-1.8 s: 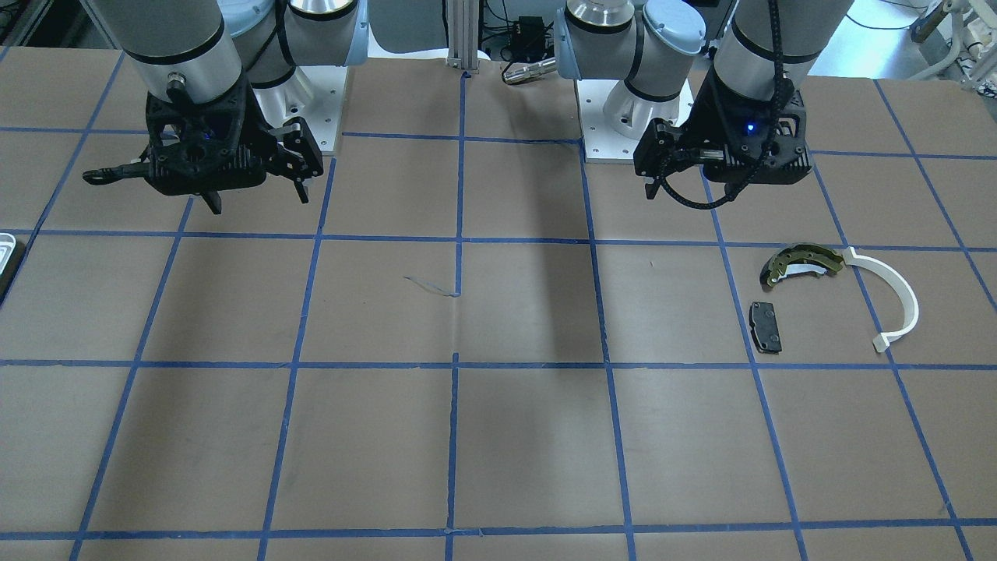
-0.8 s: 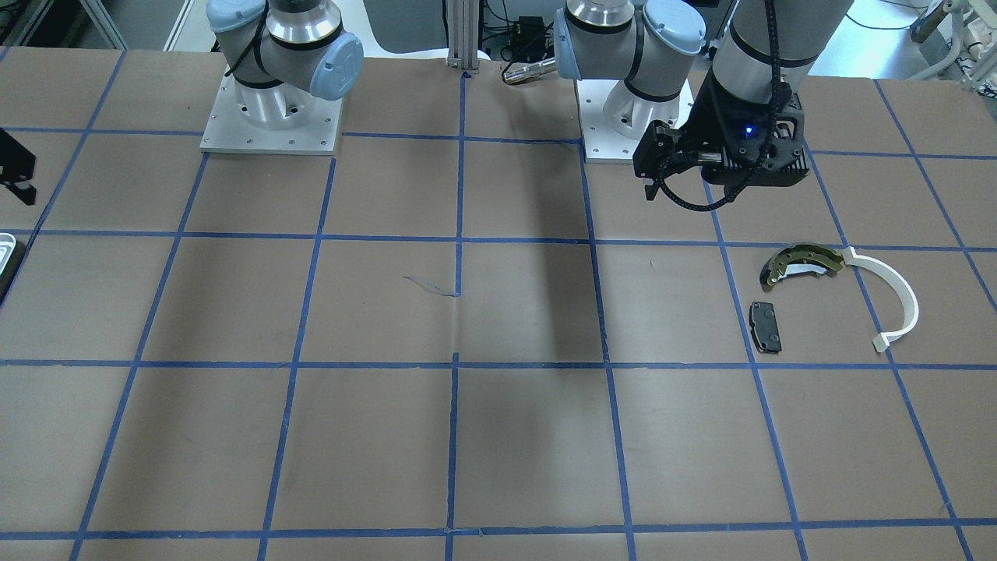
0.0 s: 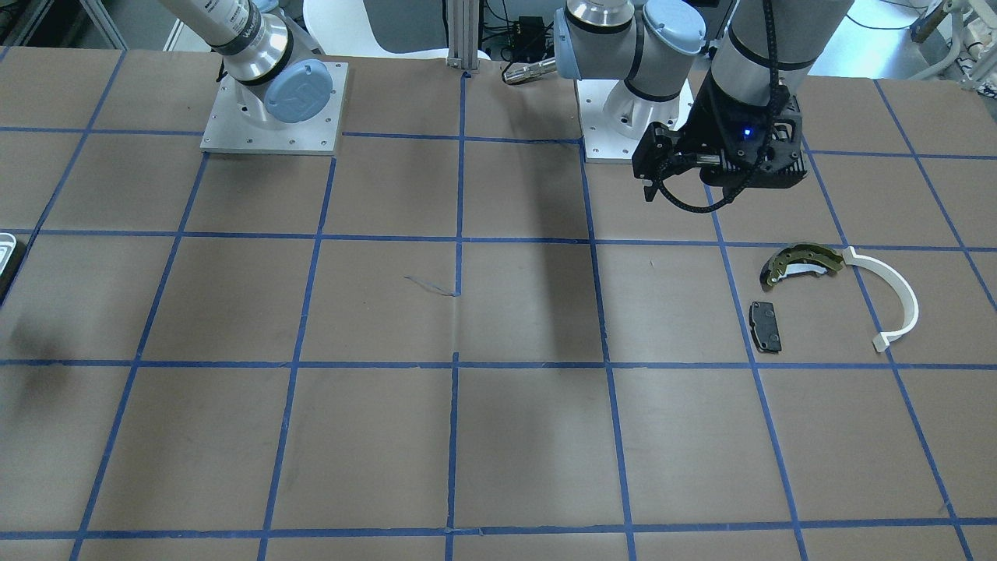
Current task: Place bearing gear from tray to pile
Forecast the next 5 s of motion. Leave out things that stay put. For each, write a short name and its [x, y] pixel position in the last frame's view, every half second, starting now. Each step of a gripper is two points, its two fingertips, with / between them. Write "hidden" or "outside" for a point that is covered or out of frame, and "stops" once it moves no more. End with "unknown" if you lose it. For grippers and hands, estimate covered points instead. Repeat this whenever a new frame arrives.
robot's right gripper: outside outside outside outside outside outside outside outside outside [124, 334]/[107, 335] [325, 316]/[309, 315]

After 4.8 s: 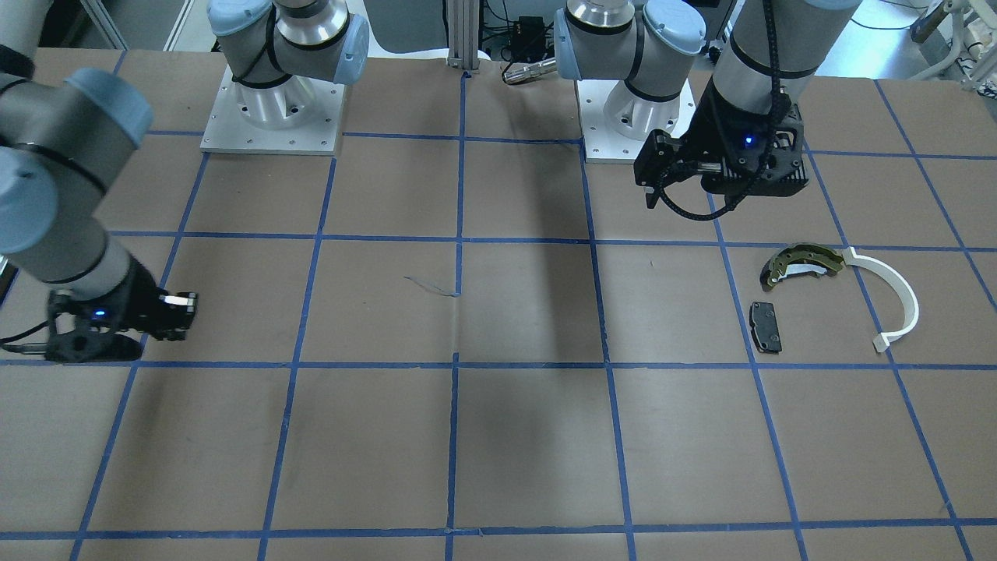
robot's left gripper: [724, 206]/[652, 204] [728, 207]/[656, 205] [730, 207]/[658, 205] [730, 209]/[658, 207] [726, 218]/[656, 217] [668, 253]/[604, 255] [585, 300]/[523, 299] [540, 308]/[482, 307] [518, 309]/[463, 313] [502, 313]/[451, 319] [496, 310]/[460, 315]
robot's right gripper: [258, 328]/[241, 328] [418, 287]/[403, 287] [474, 297]/[460, 299] [474, 308]/[454, 310] [389, 323]/[325, 328] [173, 320]/[100, 319] [18, 298]/outside outside outside outside outside

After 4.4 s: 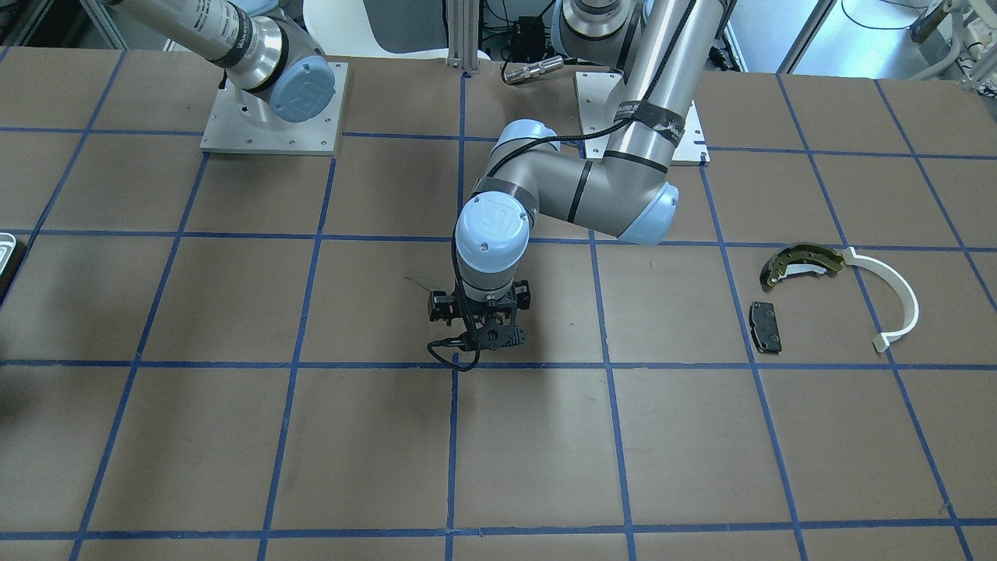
robot's left gripper: [503, 313]/[451, 320] [497, 310]/[460, 315] [490, 312]/[466, 315] [489, 317]/[476, 319] [562, 341]/[547, 342] [714, 332]/[698, 332] [828, 319]/[813, 319] [850, 321]/[836, 319] [821, 319]/[808, 317] [807, 315]/[795, 313] [820, 317]/[785, 312]
robot's right gripper: outside outside outside outside outside [59, 327]/[48, 329] [243, 324]/[233, 324] [413, 333]/[405, 331] [494, 331]/[486, 329] [510, 332]/[474, 324] [440, 321]/[381, 312]

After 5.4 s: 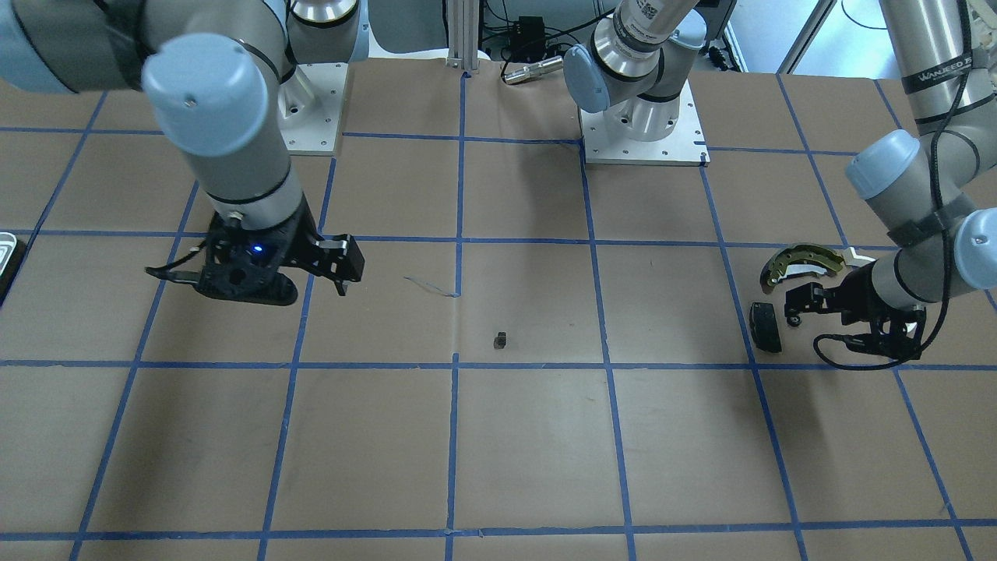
small black bearing gear: [500, 340] [500, 340] [500, 340] [500, 340] hidden hidden hidden hidden hidden hidden [879, 336]
robot's left gripper: [837, 319]/[785, 311] [803, 327]/[742, 321] [663, 342]/[602, 339] [558, 349]/[500, 341] [528, 349]/[476, 342] [523, 339]/[478, 334] [515, 339]/[486, 335] [508, 342]/[500, 341] [612, 361]/[602, 360] [823, 356]/[813, 355] [883, 335]/[875, 335]
robot's right gripper: [348, 292]/[278, 285] [299, 230]/[215, 225] [272, 244]/[180, 241] [274, 246]/[184, 249] [272, 223]/[183, 224] [255, 221]/[168, 220] stops

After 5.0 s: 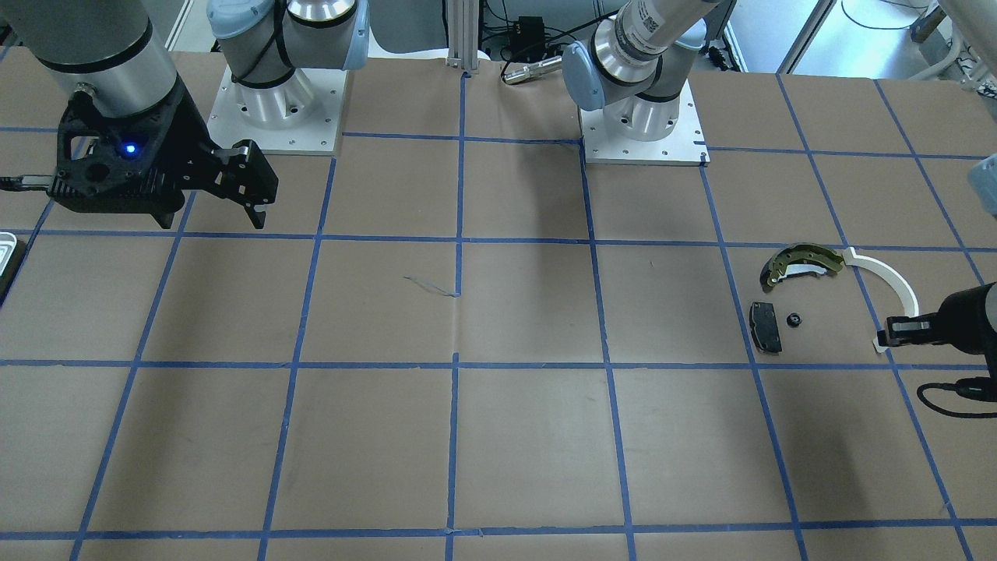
small black bearing gear: [882, 337] [849, 330] [818, 324] [813, 321] stops
robot's left gripper: [885, 336]/[876, 336] [847, 332]/[839, 332] [821, 326]/[814, 326] [816, 322]/[809, 322] [811, 317]/[804, 317] [811, 314]/[804, 314] [816, 313]/[809, 313] [821, 315]/[802, 314] [841, 320]/[807, 317] [866, 322]/[808, 316] [770, 277]/[692, 269]

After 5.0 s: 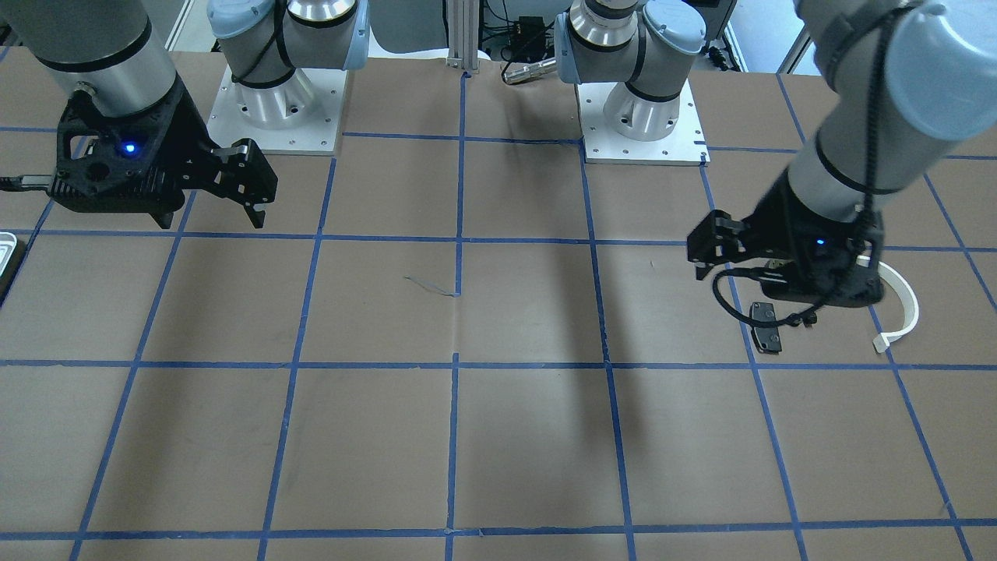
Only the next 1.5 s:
robot's left gripper: [779, 282]/[702, 274] [703, 224]/[629, 214] [712, 210]/[639, 199] [714, 202]/[642, 191]

